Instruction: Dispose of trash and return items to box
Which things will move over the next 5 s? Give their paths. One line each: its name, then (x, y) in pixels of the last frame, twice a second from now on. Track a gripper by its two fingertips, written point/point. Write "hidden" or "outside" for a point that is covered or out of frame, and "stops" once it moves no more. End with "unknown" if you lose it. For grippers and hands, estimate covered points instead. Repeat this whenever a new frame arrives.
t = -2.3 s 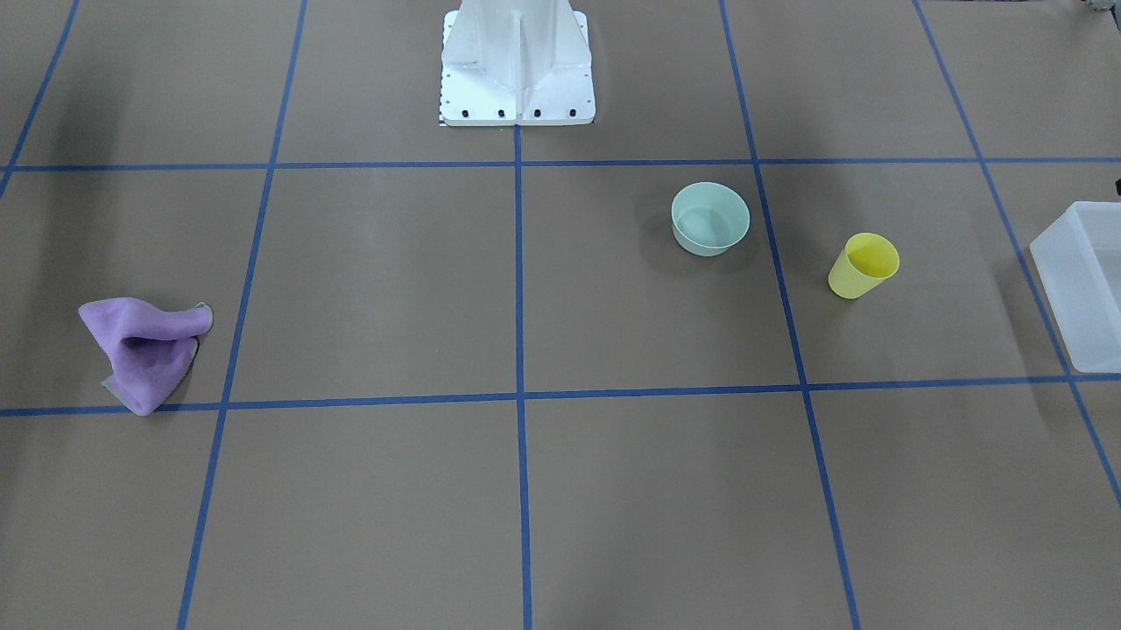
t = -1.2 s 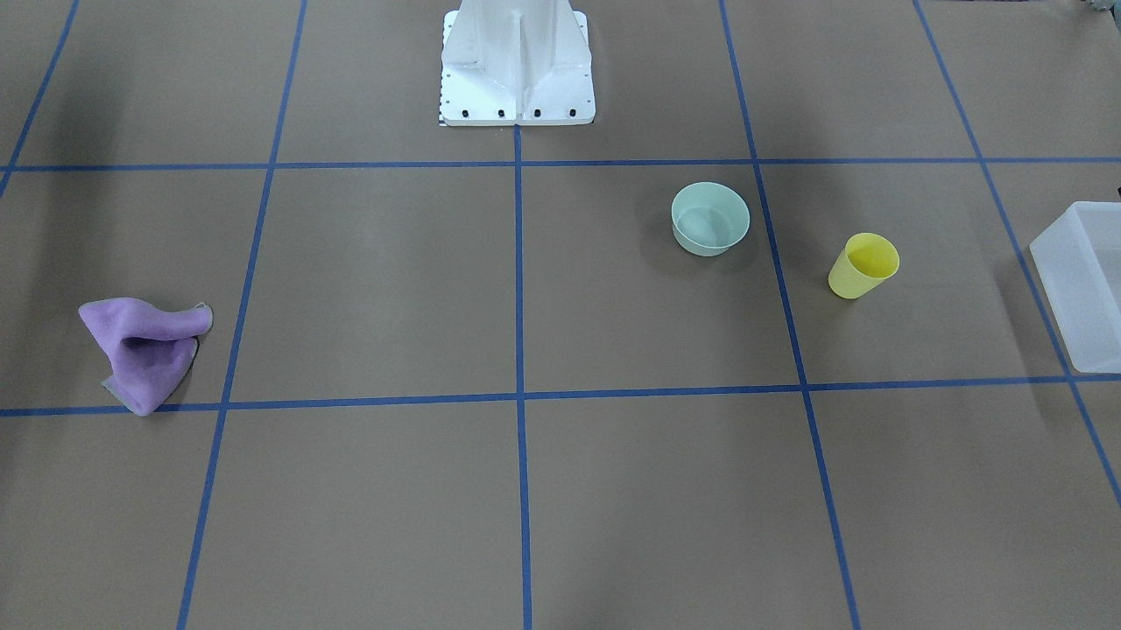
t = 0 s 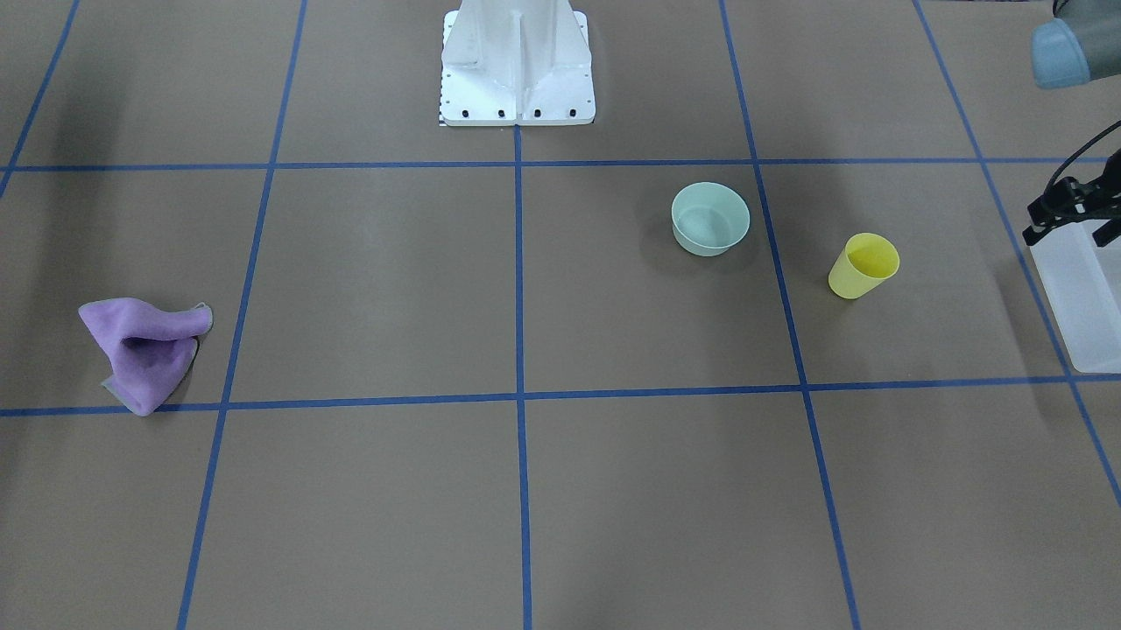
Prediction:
yellow cup: (864, 266) (864, 266) (864, 266) (864, 266) (864, 266) (895, 266) (988, 267) (1081, 267) hidden hidden (1118, 292)
robot's left gripper: (1091, 242)/(1026, 241) (1005, 254)/(946, 255) (961, 265)/(904, 262) (943, 260)/(887, 258) (923, 261)/(872, 259) (890, 261)/(886, 260) (931, 247)/(929, 246) (1112, 250)/(1111, 250) outside outside outside
robot's right gripper: outside outside outside outside outside outside outside outside (8, 214)/outside (37, 240)/outside (62, 255)/outside

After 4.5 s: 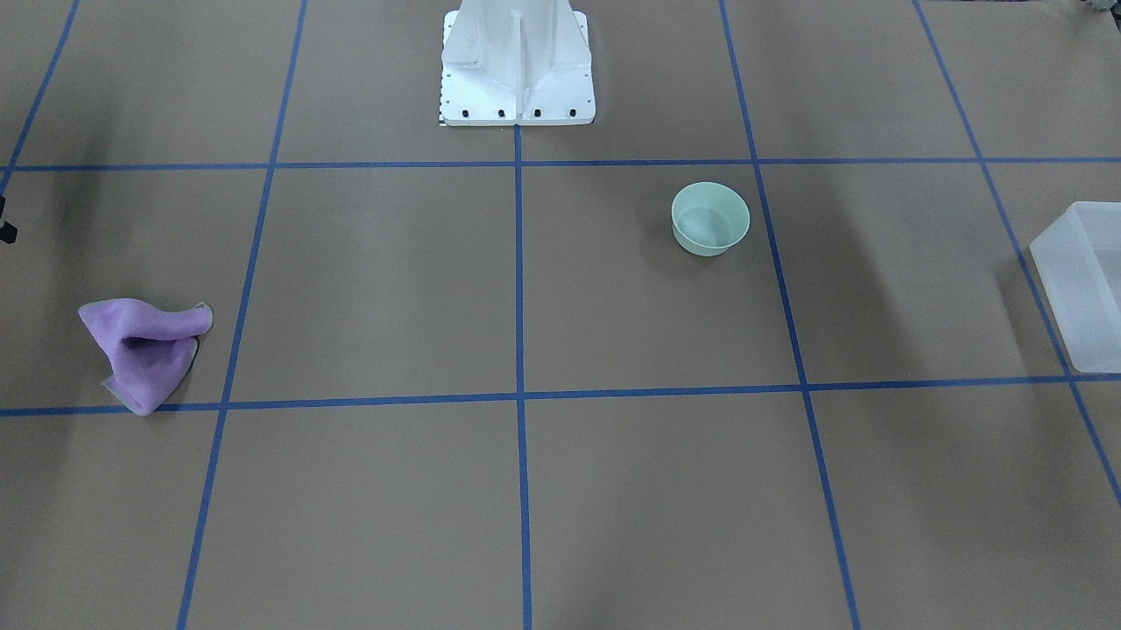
purple cloth: (145, 348) (145, 348) (145, 348) (145, 348) (145, 348) (146, 349) (149, 351) (122, 348) (77, 343) hidden hidden
robot's left gripper: outside outside outside outside outside outside outside (1030, 243)/(987, 248) (897, 223)/(862, 229) (843, 219)/(808, 226) (816, 218)/(781, 225)
robot's right gripper: (38, 240)/outside (63, 255)/outside (71, 260)/(4, 271) (78, 261)/(11, 272) (100, 268)/(33, 280) (154, 307)/(89, 319) (183, 344)/(127, 352) (165, 349)/(160, 350) outside outside outside

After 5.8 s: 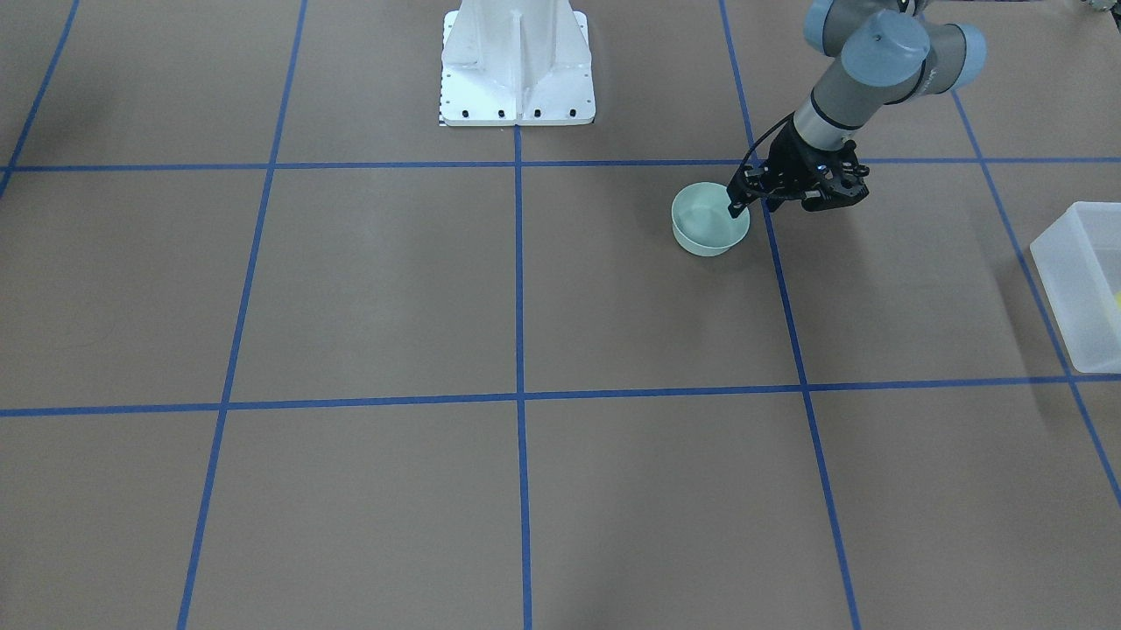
robot's left gripper: (770, 208)/(735, 213) (749, 212)/(729, 215) (740, 206)/(739, 206) (909, 241)/(908, 241) outside outside outside outside outside outside outside

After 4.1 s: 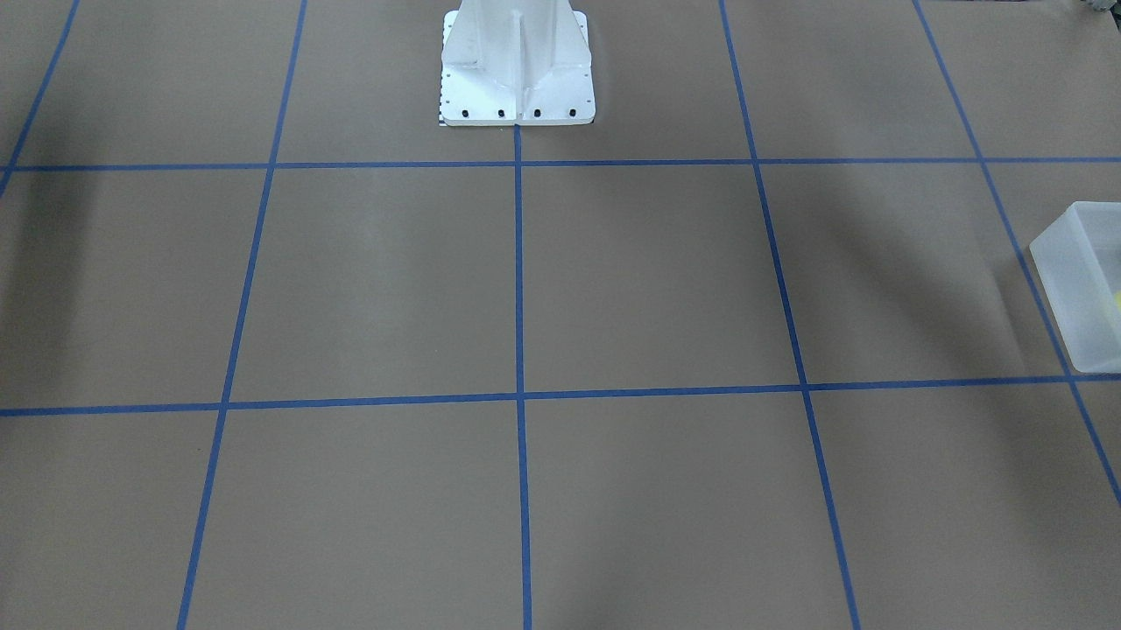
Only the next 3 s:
robot's left gripper: outside outside outside outside/(1104, 191) outside/(1091, 195) outside/(1082, 196) outside/(1081, 193)

